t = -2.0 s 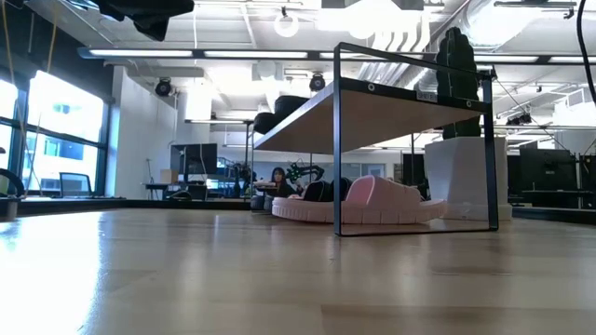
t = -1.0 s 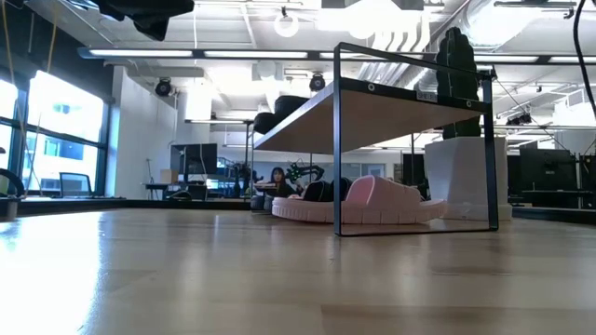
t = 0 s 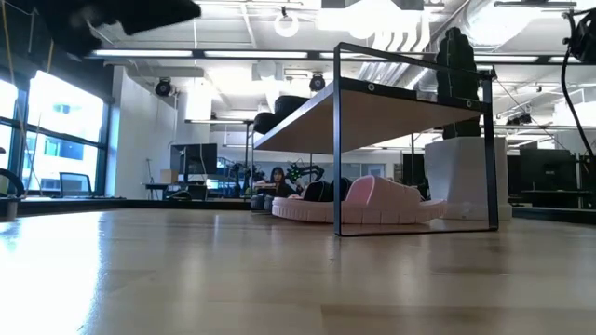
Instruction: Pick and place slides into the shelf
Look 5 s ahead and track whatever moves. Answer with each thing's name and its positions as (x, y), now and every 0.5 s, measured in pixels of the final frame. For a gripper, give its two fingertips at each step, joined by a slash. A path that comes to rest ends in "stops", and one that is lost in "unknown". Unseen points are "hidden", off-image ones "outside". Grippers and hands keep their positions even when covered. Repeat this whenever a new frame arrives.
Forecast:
pink slide sandal: hidden hidden hidden (396, 2) (336, 1) (289, 0) (274, 0) (293, 0) (312, 0) (318, 2) hidden

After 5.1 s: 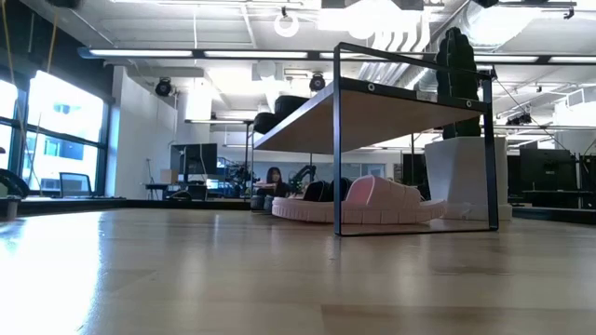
pink slide sandal: hidden (242, 14) (191, 99) (171, 158) (209, 177) (246, 186) (286, 191) (311, 198) stops
pink slide sandal: (360, 204) (360, 204) (360, 204) (360, 204) (360, 204) (360, 204) (360, 204) (372, 204) stops
robot's left gripper: outside outside outside (80, 88)/(71, 93) (106, 111)/(97, 115) (153, 136)/(145, 140) (196, 143)/(190, 147) (222, 170)/(216, 174) stops
robot's right gripper: outside outside outside outside outside outside outside (501, 17)/(504, 40) (517, 172)/(518, 173) (485, 191)/(485, 191) (480, 199)/(480, 199)

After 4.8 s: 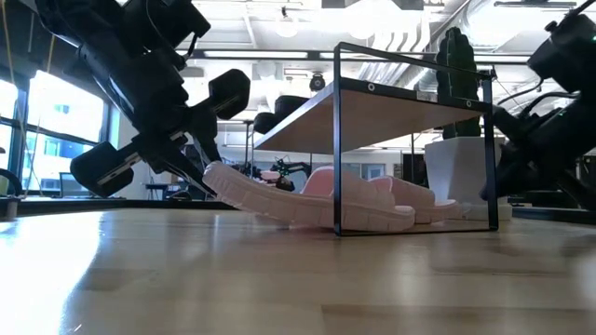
pink slide sandal: (314, 199) (314, 199) (319, 197) (320, 196) (319, 196) (315, 201) (311, 206) (311, 207) (311, 207) (317, 207) (341, 207)
robot's left gripper: (226, 170)/(220, 174) (226, 170)/(220, 173) (231, 165)/(225, 169) (232, 161)/(227, 166) (239, 157)/(224, 168) (234, 162)/(211, 176) (230, 159)/(201, 173) (213, 170)/(185, 183) (161, 161)/(147, 164) (193, 176)/(193, 176) (214, 196)/(214, 196)
robot's right gripper: (480, 196)/(480, 196) (481, 206)/(481, 207) (470, 218)/(470, 218) (452, 208)/(452, 208) stops

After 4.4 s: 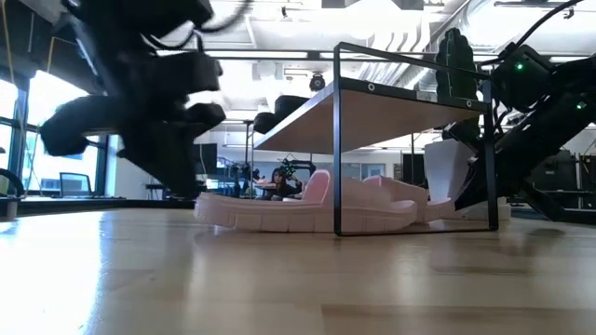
pink slide sandal: (312, 207) (336, 207) (360, 207) (384, 207) (391, 207) stops
robot's left gripper: (188, 177)/(186, 177) (210, 190)/(210, 190) (245, 180)/(245, 180) (260, 186)/(260, 186) (265, 199)/(265, 199) (255, 203)/(255, 203) (253, 197)/(253, 197) (248, 200)/(248, 200) (243, 203)/(243, 203) (242, 204)/(242, 204) (250, 198)/(250, 198)
robot's right gripper: (450, 208)/(450, 208) (448, 207)/(448, 207) (448, 207)/(448, 207) (448, 208)/(448, 208) (447, 207)/(448, 207) (451, 207)/(451, 207) (468, 202)/(468, 202) (485, 151)/(485, 151) (469, 28)/(469, 28) outside (551, 186)/(551, 186)

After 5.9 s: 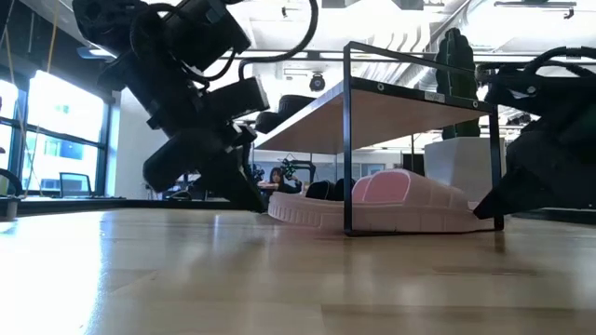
robot's left gripper: (259, 192)/(259, 192) (268, 186)/(268, 186) (254, 193)/(254, 193) (255, 186)/(255, 186) (273, 190)/(273, 190) (283, 184)/(283, 184) (290, 179)/(290, 179) (295, 180)/(295, 180) (287, 180)/(287, 180) (260, 181)/(260, 181) (273, 180)/(273, 180)
robot's right gripper: (477, 212)/(477, 212) (475, 212)/(475, 212) (477, 212)/(477, 212) (480, 221)/(480, 221) (478, 220)/(478, 220) (478, 221)/(478, 221) (479, 220)/(479, 220) (478, 219)/(478, 219) (480, 220)/(480, 220) (543, 203)/(543, 203) (549, 225)/(549, 225)

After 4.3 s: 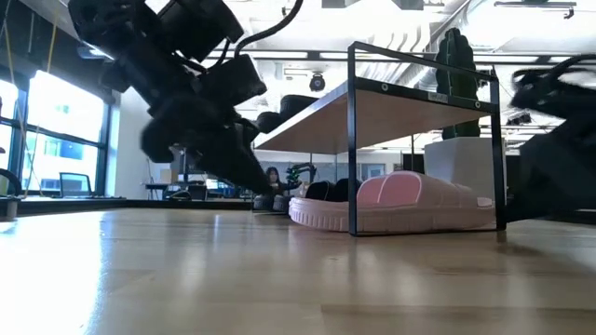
robot's left gripper: (268, 172)/(268, 172) (267, 185)/(267, 185) (275, 179)/(275, 179) (274, 179)/(274, 179) (274, 179)/(274, 179) (287, 191)/(287, 191) (279, 198)/(279, 198) (291, 188)/(291, 188) (297, 202)/(297, 202) stops
robot's right gripper: (502, 215)/(502, 215) (557, 216)/(557, 216) (541, 224)/(541, 224) (529, 213)/(529, 213) (514, 204)/(514, 204) (502, 205)/(502, 205) (500, 206)/(500, 206) (500, 205)/(500, 205) (498, 204)/(498, 204) (510, 204)/(510, 204) (548, 194)/(548, 194)

